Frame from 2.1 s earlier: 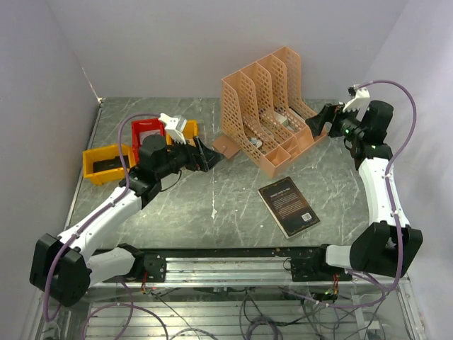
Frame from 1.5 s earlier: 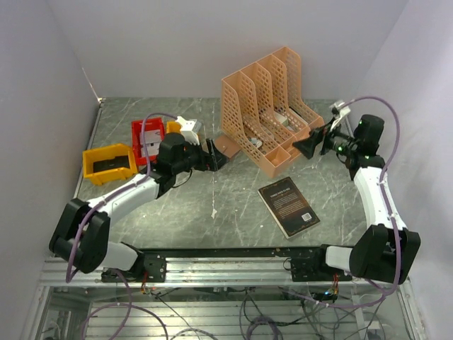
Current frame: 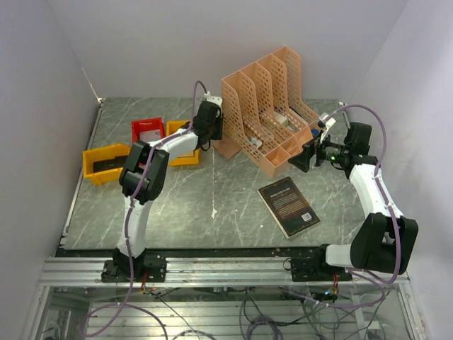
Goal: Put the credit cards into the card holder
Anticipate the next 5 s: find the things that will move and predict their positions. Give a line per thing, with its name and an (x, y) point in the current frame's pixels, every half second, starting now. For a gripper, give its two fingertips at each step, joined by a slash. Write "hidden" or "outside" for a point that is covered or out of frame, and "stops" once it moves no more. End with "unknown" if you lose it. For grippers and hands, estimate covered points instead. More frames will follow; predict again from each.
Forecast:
brown card holder with blue sleeves: (227, 147) (227, 147) (238, 161) (244, 170) (247, 177) (247, 178) stops
robot's left gripper: (216, 133)/(221, 133) (214, 139)/(221, 140) (222, 156)/(225, 156) (239, 183)/(239, 184) (227, 181)/(233, 182) (215, 186)/(222, 186) (218, 185)/(225, 185) (221, 186)/(228, 186) (226, 190)/(234, 188) (231, 188)/(236, 187) (235, 188)/(240, 187)
robot's right gripper: (288, 159)/(302, 146) (286, 162)/(299, 149) (283, 162)/(296, 148) (267, 187)/(270, 167) (249, 184)/(255, 170) (246, 179)/(254, 172) (249, 178)/(254, 173) (251, 178)/(253, 176) (249, 178)/(251, 176) (249, 182)/(256, 175) (248, 182)/(250, 180)

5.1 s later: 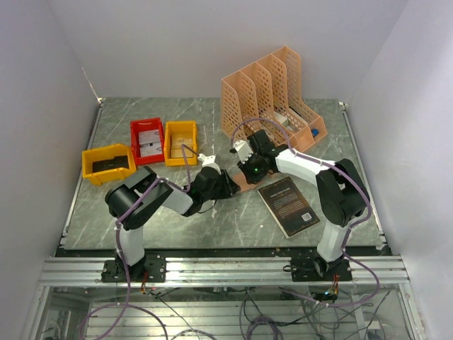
brown card holder with blue sleeves: (246, 181) (245, 183) (246, 184) (246, 186) (246, 186) (246, 184) (247, 183) (245, 185) (242, 188) (240, 190) (239, 190)
robot's left gripper: (235, 188)/(240, 187) (234, 187)/(239, 186) (224, 183)/(234, 183) (223, 179)/(234, 186) (231, 183)/(241, 195) (235, 177)/(240, 182) (240, 175)/(240, 175) (235, 179)/(235, 179) (225, 190)/(225, 190) (222, 192)/(222, 192) (220, 196)/(220, 196)
robot's right gripper: (248, 182)/(250, 180) (245, 185)/(246, 184) (247, 182)/(247, 181) (247, 186)/(248, 185) (248, 186)/(248, 185) (248, 187)/(248, 186) (248, 189)/(249, 188) (260, 204)/(257, 192) (258, 184)/(259, 182) (254, 186)/(254, 186) (242, 188)/(242, 187)

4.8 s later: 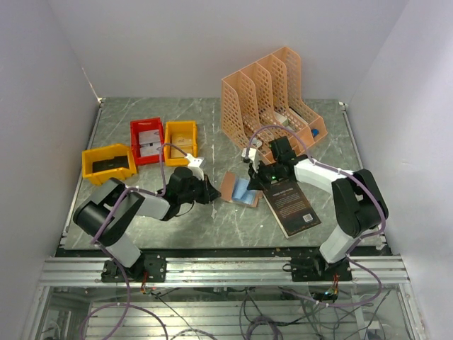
brown card holder with blue sleeves: (239, 190) (239, 191) (236, 197) (234, 200) (229, 199) stops
robot's left gripper: (221, 195)/(221, 195) (220, 197)/(220, 197) (215, 204)/(215, 204) (213, 206)/(213, 206) (208, 207)/(208, 207) stops
robot's right gripper: (247, 188)/(248, 187) (240, 189)/(241, 187) (248, 187)/(249, 185) (252, 194)/(253, 189) (255, 203)/(256, 185) (245, 203)/(250, 183) (247, 186)/(250, 176) (244, 199)/(248, 185) (242, 193)/(247, 181) (243, 200)/(248, 189) (246, 193)/(247, 191)

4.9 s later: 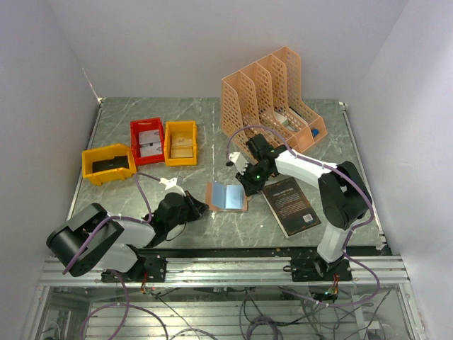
robot's left gripper: (208, 205)/(208, 205) (204, 205)/(209, 204) (197, 198)/(207, 195) (218, 194)/(227, 191) (215, 198)/(227, 195) (215, 199)/(226, 196) (222, 195)/(222, 195) (226, 193)/(226, 193) (214, 192)/(218, 192) (217, 182)/(218, 182) (224, 196)/(224, 196)
robot's right gripper: (247, 194)/(248, 193) (244, 183)/(244, 182) (242, 184)/(242, 183) (238, 184)/(239, 183) (236, 186)/(236, 185) (236, 185)/(236, 184) (242, 184)/(243, 183) (246, 182)/(248, 176) (234, 200)/(234, 200) (230, 201)/(231, 200) (226, 200)/(227, 199)

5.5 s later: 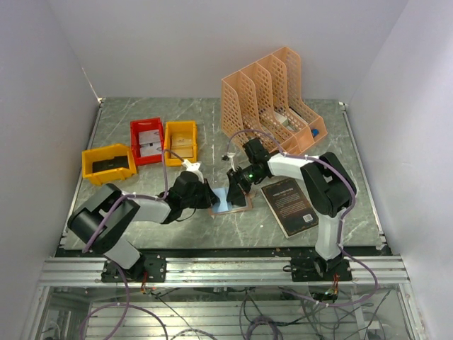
robot's left gripper: (218, 199)/(219, 199) (184, 165)/(202, 165) (173, 144)/(190, 139) (179, 149)/(188, 133) (180, 152)/(185, 134) (182, 149)/(185, 131) (182, 155)/(186, 138) (182, 152)/(186, 136) (181, 143)/(184, 132) (181, 137)/(184, 128) (178, 133)/(184, 126)
robot's right gripper: (227, 200)/(227, 200) (231, 182)/(233, 176) (235, 183)/(237, 162) (246, 178)/(248, 158) stops

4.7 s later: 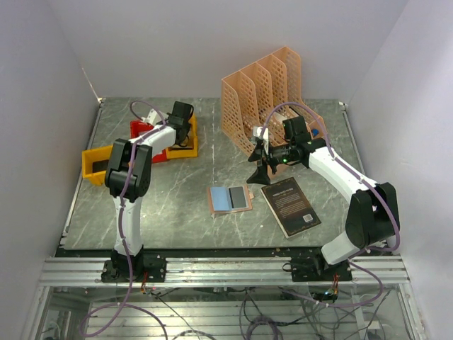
yellow bin with tan cards: (181, 136) (181, 136) (181, 137) (183, 138) (185, 140) (186, 141) (187, 141) (189, 145) (192, 150) (194, 152) (196, 155)
robot's left gripper: (180, 136)/(184, 128) (179, 130)/(187, 128) (181, 121)/(181, 121) (186, 139)/(186, 139) (200, 151)/(200, 151) (219, 159)/(219, 159) (190, 137)/(190, 137) (195, 154)/(195, 154) (211, 165)/(211, 165) (197, 150)/(203, 154) (197, 155)/(204, 161)

